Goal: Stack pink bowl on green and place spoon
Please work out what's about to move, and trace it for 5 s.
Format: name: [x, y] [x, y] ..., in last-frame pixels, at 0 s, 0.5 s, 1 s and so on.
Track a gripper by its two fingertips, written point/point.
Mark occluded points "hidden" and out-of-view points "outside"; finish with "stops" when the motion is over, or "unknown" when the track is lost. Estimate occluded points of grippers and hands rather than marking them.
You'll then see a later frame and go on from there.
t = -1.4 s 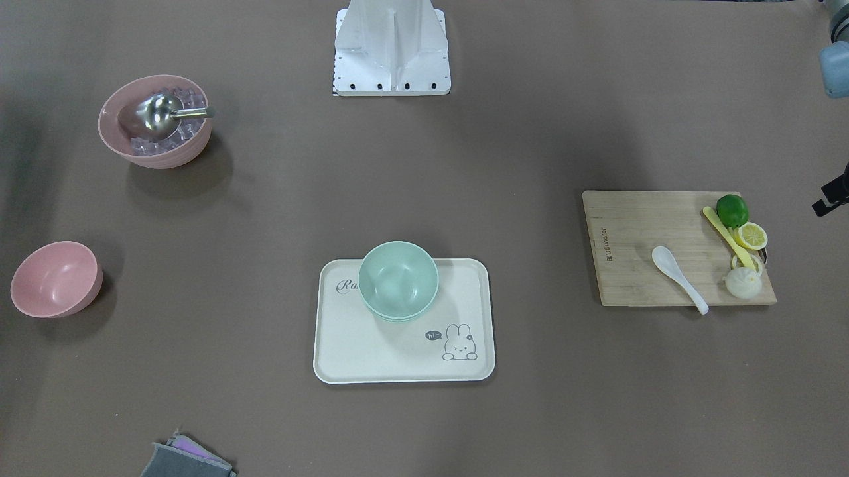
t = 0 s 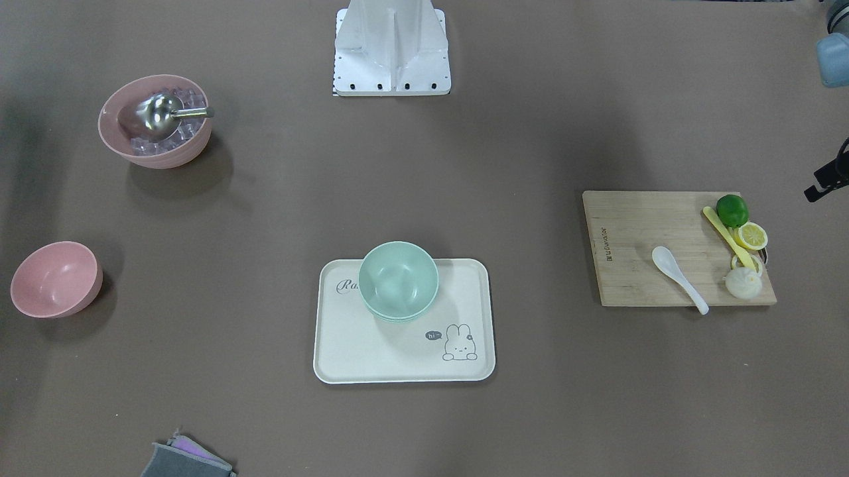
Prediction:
small pink bowl: [56, 280] [56, 280] [56, 280] [56, 280] [56, 280] [56, 280] [56, 280] [56, 280] [72, 280] [193, 274] [308, 268]
robot's left gripper: outside/[810, 198] outside/[809, 200] outside/[808, 203] outside/[808, 196] outside/[806, 192] [838, 201]/[793, 197] [822, 196]/[781, 192] [820, 196]/[780, 191] [819, 196]/[779, 193] [782, 210]/[746, 216] [747, 233]/[714, 244]
robot's right gripper: outside outside outside outside outside outside [40, 266]/outside [49, 274]/[13, 277] [44, 277]/[42, 277] [153, 275]/[151, 274] [312, 247]/[310, 247]

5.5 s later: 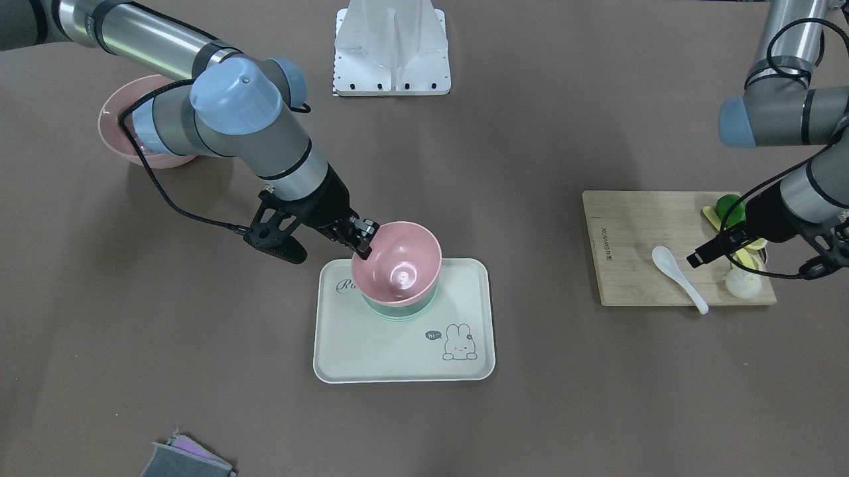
white soup spoon: [677, 276] [677, 276] [670, 278] [660, 283] [650, 287] [545, 272] [424, 253] [412, 261] [410, 271] stops
robot's left gripper: [724, 247]/[691, 262] [716, 257]/[683, 273] [700, 271]/[672, 285] [683, 277]/[668, 284] [659, 288]/[651, 293] [574, 282]/[566, 287] [432, 256]/[422, 260] [408, 260]/[388, 269] [436, 261]/[393, 281] [534, 248]/[495, 262] [713, 222]/[668, 220]
robot's right gripper: [368, 255]/[366, 254] [374, 263]/[372, 263] [375, 264]/[372, 263] [371, 264]/[335, 251] [327, 260]/[285, 245] [249, 262]/[209, 249] [141, 266]/[100, 258] [124, 265]/[84, 257] [116, 265]/[76, 257] [69, 264]/[27, 258] outside

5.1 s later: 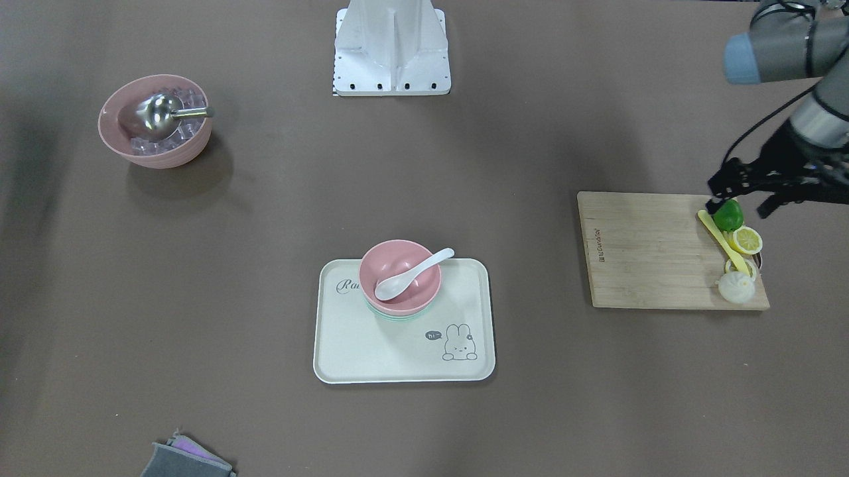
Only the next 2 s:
robot's left gripper: [762, 216]/[714, 211] outside outside stops

